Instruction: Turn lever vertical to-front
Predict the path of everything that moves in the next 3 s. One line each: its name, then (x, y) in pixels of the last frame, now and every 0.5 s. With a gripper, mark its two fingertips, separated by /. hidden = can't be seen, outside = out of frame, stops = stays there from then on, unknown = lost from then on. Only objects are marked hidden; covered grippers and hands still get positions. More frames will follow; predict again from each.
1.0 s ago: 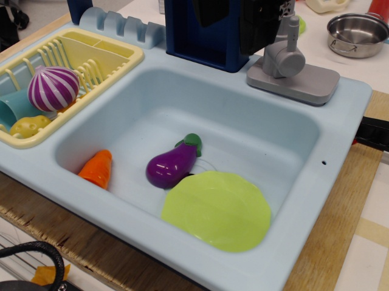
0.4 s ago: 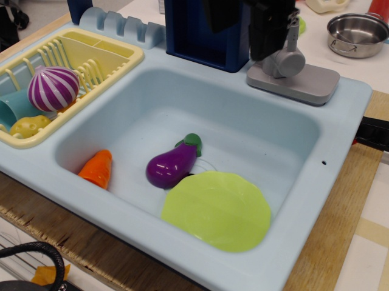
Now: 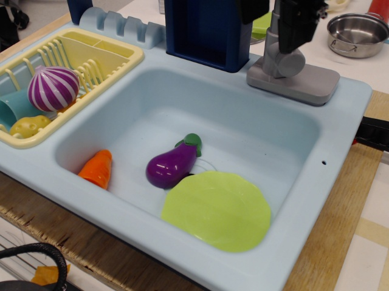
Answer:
gray faucet lever: (292, 52) (292, 52) (292, 52) (292, 52) (291, 53) (287, 57) (284, 59)
black robot gripper: (247, 22)/(286, 53) (275, 21)/(313, 49) (285, 32)/(312, 53) (282, 40)/(293, 49) (280, 41)/(291, 50) (268, 50)/(278, 59) (258, 55)/(267, 64)

